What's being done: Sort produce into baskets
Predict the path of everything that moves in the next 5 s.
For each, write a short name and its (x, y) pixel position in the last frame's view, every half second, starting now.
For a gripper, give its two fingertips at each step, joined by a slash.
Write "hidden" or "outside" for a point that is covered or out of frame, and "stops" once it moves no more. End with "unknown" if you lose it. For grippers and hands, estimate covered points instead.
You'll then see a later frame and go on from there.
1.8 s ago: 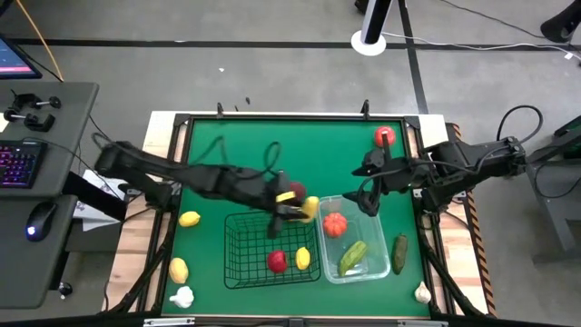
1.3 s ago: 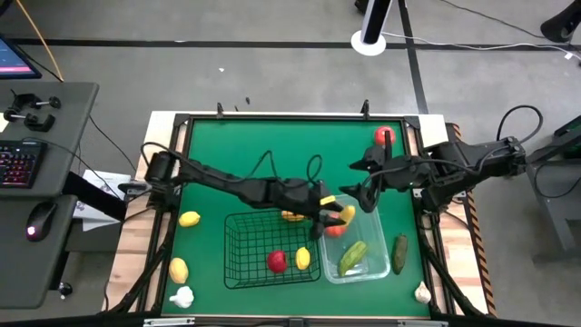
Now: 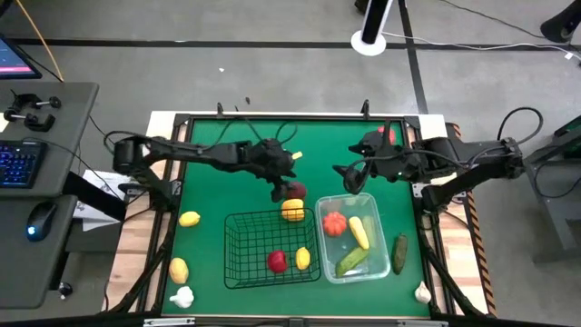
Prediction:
dark red apple: (295, 192) (297, 191) (298, 190) (288, 178) (287, 174) (287, 174) (288, 175) (287, 176) (284, 181) (280, 185) (278, 188)
robot's left gripper: (296, 177)/(298, 189) (297, 182)/(297, 194) (295, 182)/(294, 194) (290, 168)/(291, 171) (276, 151)/(277, 153) (281, 144)/(287, 158) (281, 157)/(292, 169) (282, 166)/(297, 173) (277, 177)/(292, 181) (272, 169)/(288, 174) (266, 168)/(283, 173)

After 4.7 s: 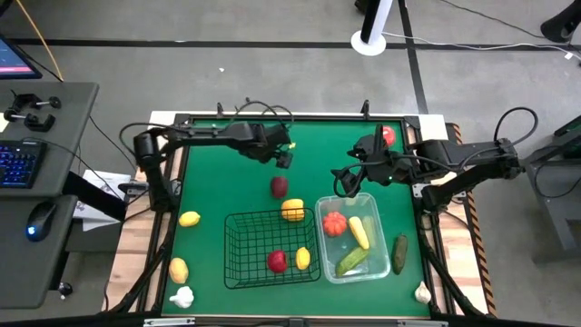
dark red apple: (279, 187) (278, 188) (278, 189) (280, 188) (281, 183) (283, 175) (275, 206) (258, 236) (251, 249) (257, 239) (263, 223)
robot's left gripper: (265, 158)/(281, 163) (265, 173)/(282, 177) (270, 182)/(287, 182) (270, 187)/(286, 186) (278, 172)/(289, 177) (285, 168)/(290, 180) (303, 201)/(302, 213) (261, 232)/(256, 245) (262, 243)/(255, 255) (266, 232)/(260, 247) (268, 214)/(268, 229)
robot's right gripper: (332, 171)/(347, 154) (331, 171)/(347, 154) (328, 174)/(343, 157) (326, 170)/(342, 153) (326, 169)/(342, 151) (340, 164)/(355, 145) (348, 164)/(360, 146) (338, 173)/(351, 155) (334, 178)/(347, 162) (340, 181)/(353, 162) (341, 190)/(350, 167)

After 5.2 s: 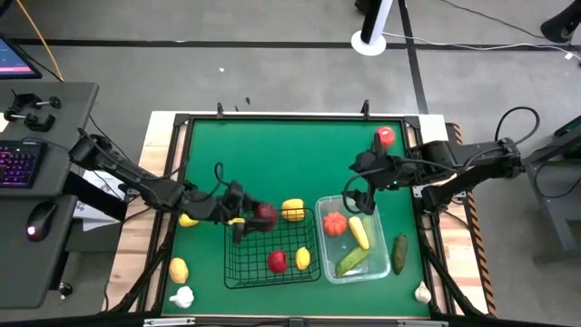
dark red apple: (265, 217) (263, 230) (255, 254) (254, 264) (259, 259) (261, 262) stops
red pomegranate: (277, 262) (277, 262) (281, 251) (285, 242) (285, 238) stops
robot's left gripper: (270, 209)/(271, 223) (271, 218)/(269, 232) (268, 224)/(261, 245) (218, 218)/(230, 226) (196, 204)/(211, 219) (190, 213)/(201, 232) (186, 213)/(196, 233) (183, 215)/(192, 236) (177, 215)/(180, 240) (181, 210)/(183, 234) (181, 208)/(184, 229)
robot's right gripper: (342, 193)/(349, 170) (336, 193)/(345, 172) (334, 189)/(344, 170) (333, 186)/(344, 167) (326, 191)/(337, 171) (322, 194)/(333, 174) (322, 193)/(333, 173) (322, 192)/(333, 172) stops

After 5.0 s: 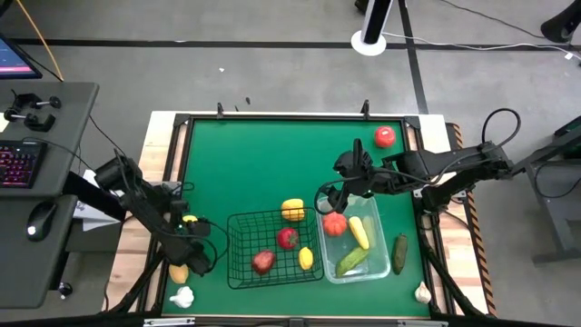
yellow lemon: (189, 223) (189, 223) (212, 237) (223, 249) (226, 252) (227, 252) (227, 252) (227, 255) (227, 262) (227, 269) (226, 271)
robot's left gripper: (181, 208)/(184, 229) (183, 223)/(183, 224) (187, 231)/(187, 231) (199, 238)/(199, 238) (205, 242)/(206, 248) (219, 244)/(225, 259) (220, 243)/(219, 261) (227, 245)/(220, 262) (229, 249)/(223, 267) (228, 261)/(221, 279) (232, 265)/(219, 279)

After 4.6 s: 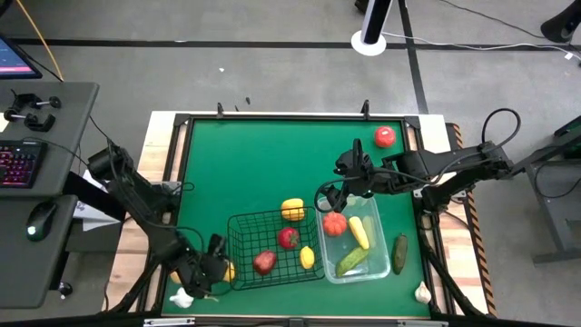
yellow lemon: (227, 271) (226, 271) (227, 272) (226, 274) (240, 263) (258, 249) (275, 234) stops
robot's left gripper: (228, 262)/(220, 281) (232, 267)/(219, 281) (234, 266)/(220, 278) (232, 272)/(224, 281) (224, 237)/(223, 250) (269, 231)/(269, 246) (261, 215)/(264, 233) (239, 173)/(243, 188) (232, 163)/(240, 179) (227, 136)/(240, 149) (229, 134)/(241, 145)
robot's right gripper: (319, 189)/(333, 173) (319, 189)/(333, 173) (319, 189)/(333, 173) (319, 189)/(333, 173) (323, 195)/(335, 176) (340, 210)/(351, 189) (346, 190)/(361, 173) (371, 143)/(394, 143) (377, 131)/(395, 141) (379, 128)/(397, 137) (378, 134)/(397, 138)

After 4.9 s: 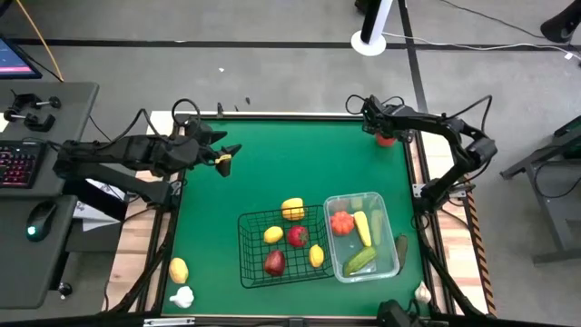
dark red apple: (274, 263) (274, 263) (274, 263) (274, 263) (273, 263) (267, 261) (260, 258) stops
bright red apple: (386, 136) (386, 138) (378, 137) (345, 155) (306, 218) (292, 258) (283, 260) stops
robot's left gripper: (228, 133)/(241, 145) (230, 137)/(243, 149) (235, 150)/(244, 163) (235, 159)/(243, 174) (235, 158)/(243, 172) (238, 153)/(248, 165) (270, 180)/(279, 193) (289, 191)/(292, 202) (294, 194)/(296, 206) (296, 199)/(297, 205) (296, 188)/(296, 188)
robot's right gripper: (378, 134)/(397, 138) (379, 138)/(394, 140) (375, 145)/(390, 145) (333, 135)/(341, 133) (298, 220)/(301, 214) (303, 229)/(309, 211) (325, 204)/(335, 184) (330, 210)/(341, 192) (329, 206)/(341, 189) stops

